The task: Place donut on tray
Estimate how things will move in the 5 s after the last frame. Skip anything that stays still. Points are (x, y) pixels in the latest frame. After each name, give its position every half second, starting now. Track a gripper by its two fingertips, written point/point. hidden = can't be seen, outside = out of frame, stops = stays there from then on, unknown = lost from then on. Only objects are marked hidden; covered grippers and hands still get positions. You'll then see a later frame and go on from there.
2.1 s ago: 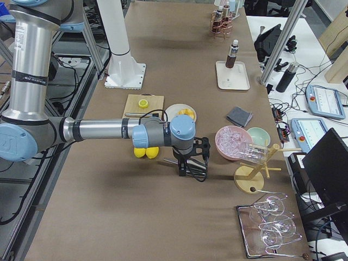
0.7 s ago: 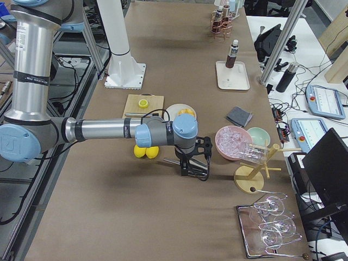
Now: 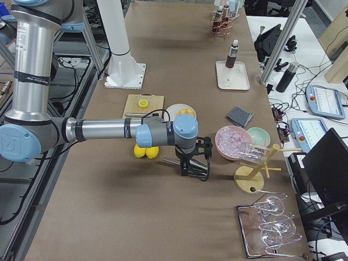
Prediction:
yellow glazed donut: (186, 116) (186, 116) (186, 116) (186, 116) (186, 116) (186, 116) (186, 116) (186, 116) (187, 117) (191, 115) (202, 107)
white round plate: (180, 117) (180, 117) (180, 117) (180, 117) (180, 117) (180, 117) (180, 117) (181, 117) (181, 117) (184, 114) (196, 105)
black robot gripper: (184, 176)/(185, 166) (184, 176)/(184, 167) (189, 160)/(189, 151) (195, 142)/(195, 134) (195, 138)/(195, 130) (194, 136)/(193, 128) (193, 134)/(192, 126) (191, 133)/(191, 127) (189, 131)/(190, 128) (189, 127)/(191, 125) (195, 117)/(197, 115)

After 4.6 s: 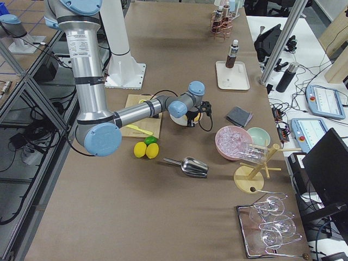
yellow glazed donut: (192, 115) (205, 104) (218, 91) (228, 80) (235, 77) (236, 77) (235, 78) stops
white round plate: (185, 113) (200, 102) (213, 87) (224, 76) (233, 74) (235, 74) (234, 75) stops
black robot gripper: (189, 126)/(191, 124) (198, 113)/(199, 112) (206, 97)/(208, 95) (214, 83)/(215, 82) (218, 79)/(220, 78) (218, 77)/(220, 76) (217, 77)/(219, 74) (216, 78)/(219, 73) (211, 89)/(214, 83) (200, 122)/(202, 115) (189, 155)/(190, 147)

